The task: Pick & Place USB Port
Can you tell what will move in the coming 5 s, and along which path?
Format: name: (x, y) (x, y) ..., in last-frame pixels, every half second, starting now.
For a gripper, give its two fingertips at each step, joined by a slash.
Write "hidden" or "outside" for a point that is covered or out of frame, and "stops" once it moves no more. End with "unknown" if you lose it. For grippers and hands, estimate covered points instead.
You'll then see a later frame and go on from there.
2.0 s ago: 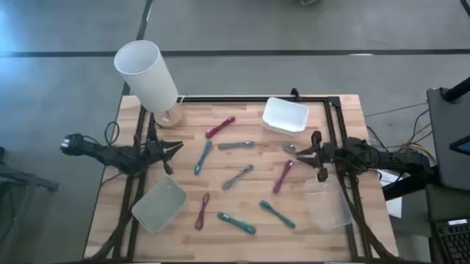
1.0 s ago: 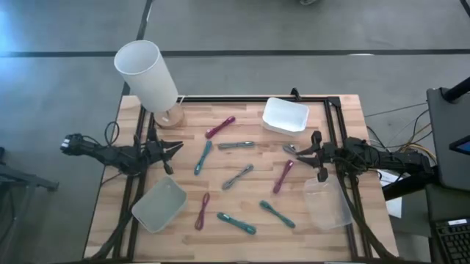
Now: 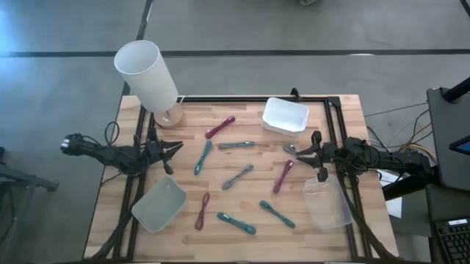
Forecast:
robot's right gripper: (296, 158)/(296, 155) (296, 158)/(296, 155) (296, 158)/(296, 155) (296, 158)/(296, 155) (296, 158)/(296, 155) (296, 158)/(296, 155) (296, 158)/(296, 155) (296, 158)/(296, 155) (296, 158)/(296, 155) (297, 156)/(297, 153) (300, 148)/(300, 144)

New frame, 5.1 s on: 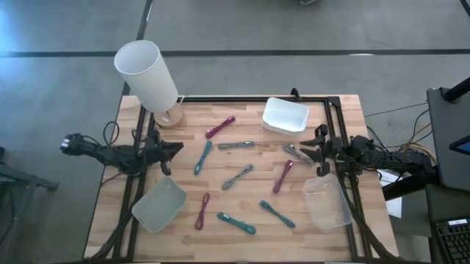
grey coiled USB cable: (298, 154) (298, 154) (298, 154) (298, 154) (298, 154) (298, 154) (299, 153) (297, 144) hidden hidden (279, 121)
robot's left gripper: (183, 144)/(184, 146) (181, 141)/(182, 144) (176, 132)/(180, 140) (172, 127)/(176, 135) (183, 134)/(187, 142) (189, 134)/(193, 142) (184, 128)/(190, 135) stops
robot's right gripper: (299, 149)/(299, 144) (291, 150)/(292, 142) (297, 147)/(300, 141) (294, 156)/(298, 150) (295, 154)/(300, 149) (297, 158)/(302, 153) (296, 154)/(296, 154) (287, 139)/(288, 138) (284, 119)/(284, 119) (284, 122)/(284, 122) (278, 121)/(279, 120)

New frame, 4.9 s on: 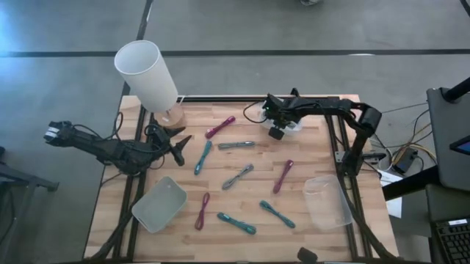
grey coiled USB cable: (236, 145) (236, 145) (236, 145) (236, 145) (236, 145) (236, 146) (250, 138) (269, 124) (279, 114) (277, 116) (276, 117)
robot's right gripper: (279, 122)/(279, 121) (278, 122)/(280, 118) (271, 128)/(273, 123) (250, 138)/(251, 132) (243, 146)/(244, 140) (243, 147)/(243, 145) (250, 141)/(250, 141) (274, 123)/(274, 122) (287, 120)/(288, 120) (282, 123)/(282, 123) (281, 125)/(282, 124)

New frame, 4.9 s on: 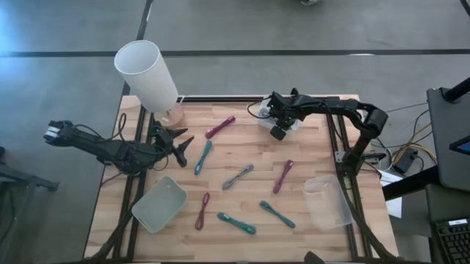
grey coiled USB cable: (238, 177) (238, 177) (238, 177) (238, 177) (238, 177) (238, 177) (238, 177) (242, 173) (261, 148) (275, 128) (282, 116)
robot's left gripper: (186, 128)/(192, 136) (186, 128)/(192, 136) (186, 128)/(192, 136) (186, 128)/(192, 136) (188, 129)/(193, 137) (197, 129)/(201, 137) (204, 132)/(209, 139) stops
robot's right gripper: (281, 125)/(282, 124) (281, 126)/(283, 123) (278, 125)/(281, 120) (256, 143)/(257, 138) (248, 167)/(248, 161) (243, 173)/(242, 167) (245, 175)/(244, 169) (248, 171)/(248, 171) (263, 146)/(263, 145) (279, 121)/(279, 121) (285, 117)/(285, 117)

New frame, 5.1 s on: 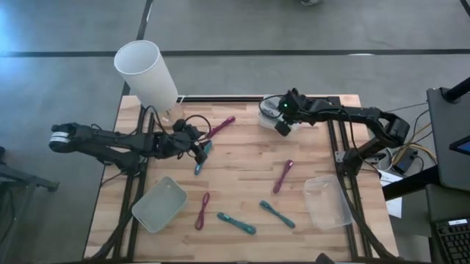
purple coiled USB cable: (220, 127) (220, 127) (220, 127) (220, 127) (220, 127) (220, 127) (220, 127) (220, 127) (220, 127) (221, 127) (230, 131)
robot's left gripper: (204, 132)/(210, 139) (204, 132)/(209, 139) (204, 132)/(209, 139) (204, 132)/(210, 139) (205, 132)/(210, 139) (206, 131)/(211, 138) (215, 129)/(220, 136) (221, 127)/(226, 133) (216, 124)/(221, 129) (218, 128)/(220, 130) (227, 133)/(227, 133)
robot's right gripper: (285, 116)/(285, 116) (288, 120)/(288, 120) (287, 121)/(287, 120) (284, 122)/(287, 118) (269, 118)/(273, 113) (263, 140)/(264, 134) (261, 155)/(263, 149) stops

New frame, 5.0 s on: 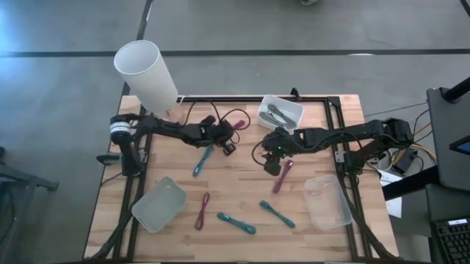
purple coiled USB cable: (230, 131) (231, 138) (209, 178) (185, 193) (168, 202) (168, 198) (168, 200) stops
robot's left gripper: (227, 133)/(227, 133) (225, 140)/(226, 141) (203, 180)/(203, 181) (178, 199)/(178, 200) (160, 209)/(160, 209) (164, 202)/(165, 203) (163, 205)/(164, 206) (162, 201)/(166, 204) (184, 196)/(187, 200) (196, 202)/(199, 206) (201, 206)/(204, 210)

